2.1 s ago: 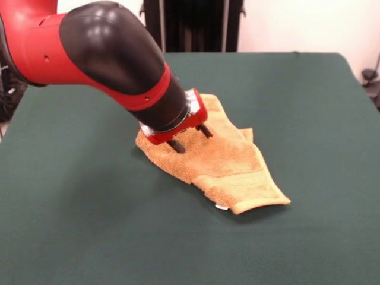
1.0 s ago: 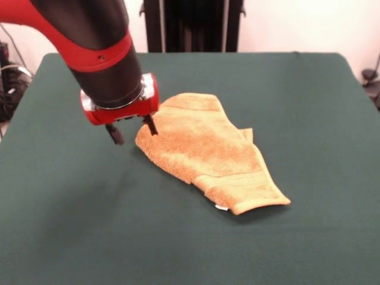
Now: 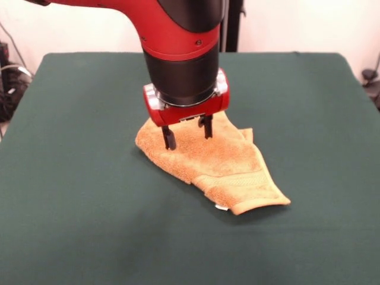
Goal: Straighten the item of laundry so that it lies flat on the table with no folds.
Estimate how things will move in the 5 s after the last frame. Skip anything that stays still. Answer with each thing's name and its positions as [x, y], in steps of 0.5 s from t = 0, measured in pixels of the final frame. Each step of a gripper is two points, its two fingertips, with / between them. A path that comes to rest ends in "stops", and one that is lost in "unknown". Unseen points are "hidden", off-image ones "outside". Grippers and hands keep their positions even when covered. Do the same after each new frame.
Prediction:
black rubber fingertip pad: [202, 121] [202, 118] [217, 111] [248, 105] [262, 104] [255, 119] [245, 154] [243, 162] stops
red robot gripper: [171, 149]/[209, 138] [171, 146]/[209, 135] [186, 138]/[223, 128] [218, 131]/[254, 120] [231, 128]/[267, 119] [223, 141]/[260, 132] [223, 139]/[257, 132] [225, 130]/[257, 123] [226, 125]/[256, 118] [225, 125]/[256, 118] [222, 125]/[253, 118]

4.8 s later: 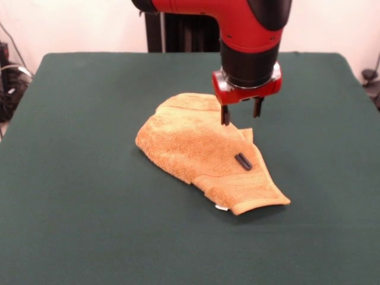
red robot gripper: [225, 125]/[256, 118] [217, 125]/[249, 118] [215, 125]/[246, 118] [213, 125]/[245, 118] [208, 124]/[239, 118] [202, 124]/[234, 118] [170, 135]/[203, 130] [164, 150]/[196, 145] [162, 154]/[194, 150] [156, 151]/[189, 147] [154, 137]/[189, 133]

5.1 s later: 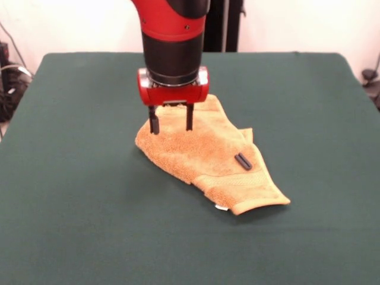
red robot gripper: [154, 134]/[189, 130] [152, 128]/[187, 124] [147, 119]/[183, 116] [148, 116]/[185, 112] [153, 116]/[189, 113] [160, 118]/[196, 114] [170, 120]/[205, 115] [164, 119]/[200, 115] [173, 122]/[208, 116] [209, 120]/[244, 113] [229, 109]/[263, 101]

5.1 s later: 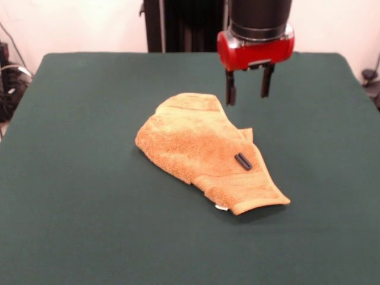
red robot gripper: [230, 105]/[264, 97] [226, 107]/[258, 100] [225, 113]/[255, 107] [222, 118]/[251, 112] [204, 122]/[233, 115] [203, 123]/[232, 117] [214, 119]/[242, 113] [216, 115]/[243, 109] [211, 116]/[238, 110] [209, 119]/[235, 114] [208, 120]/[235, 117]

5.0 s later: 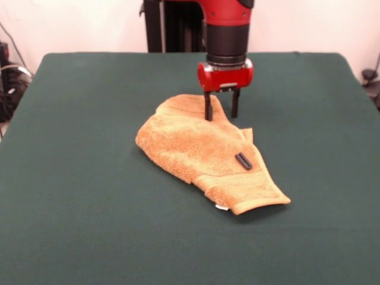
orange towel: [209, 153] [209, 153] [209, 153] [210, 152] [210, 151] [210, 151] [210, 151] [209, 151] [207, 151] [205, 153] [202, 158]
red robot gripper: [208, 121]/[235, 118] [208, 121]/[235, 118] [209, 120]/[234, 118] [213, 119]/[227, 117] [211, 119]/[221, 117] [211, 120]/[220, 117] [210, 121]/[219, 117] [208, 120]/[217, 117] [205, 119]/[213, 115] [199, 121]/[209, 110] [191, 125]/[205, 108]

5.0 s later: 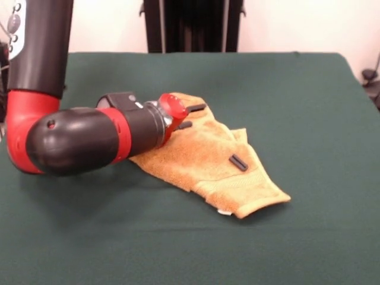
orange towel: [203, 156] [195, 179] [188, 207] [179, 216] [176, 218] [176, 218] [176, 218] [177, 218] [178, 215] [181, 212] [182, 211]
black rubber fingertip pad: [238, 163] [235, 183] [234, 205] [226, 206] [224, 206] [224, 206] [224, 206] [225, 206] [226, 205] stops
red robot gripper: [192, 123]/[205, 106] [183, 143]/[201, 125] [164, 173]/[185, 156] [138, 190]/[163, 173] [124, 206]/[157, 187] [132, 201]/[172, 181] [156, 193]/[196, 174] [166, 198]/[202, 180] [165, 193]/[197, 178] [179, 181]/[208, 167] [180, 181]/[210, 167]

